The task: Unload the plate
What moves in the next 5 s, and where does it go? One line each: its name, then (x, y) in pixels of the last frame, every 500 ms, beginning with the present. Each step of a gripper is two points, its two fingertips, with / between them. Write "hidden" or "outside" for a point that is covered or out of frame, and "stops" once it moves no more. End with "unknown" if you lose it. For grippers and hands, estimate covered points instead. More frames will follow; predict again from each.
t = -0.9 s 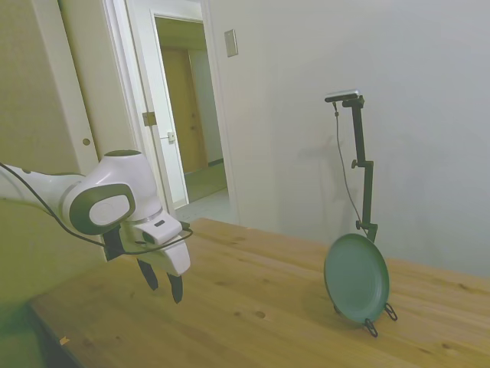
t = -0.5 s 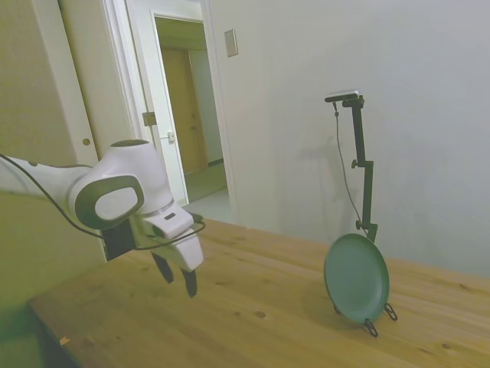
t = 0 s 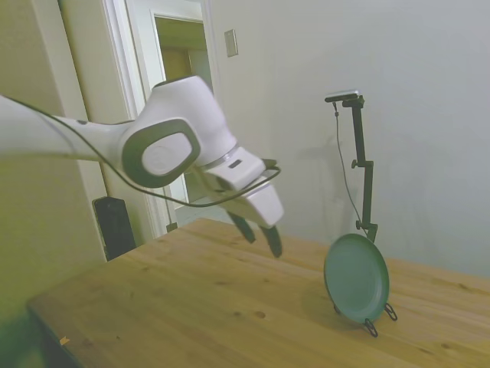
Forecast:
green plate: (356, 279) (356, 279) (356, 279) (356, 279) (356, 279) (356, 279) (356, 279) (358, 278) (362, 272) (354, 255) (328, 233)
gripper: (284, 252)/(259, 239) (308, 239)/(280, 225) (349, 237)/(318, 218) (358, 247)/(329, 226) (340, 247)/(314, 226) (345, 254)/(320, 234) (340, 250)/(326, 238) (342, 250)/(337, 246) (343, 246)/(343, 246) (346, 226)/(346, 226) (295, 196)/(295, 196)

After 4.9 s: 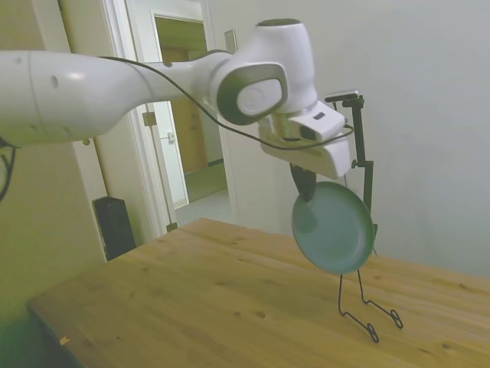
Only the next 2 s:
green plate: (333, 228) (310, 252) (296, 275) (306, 278) (306, 282)
gripper: (307, 197)/(307, 197) (274, 217)/(274, 217) (281, 252)/(281, 252) (289, 254)/(289, 254) (291, 253)/(288, 252)

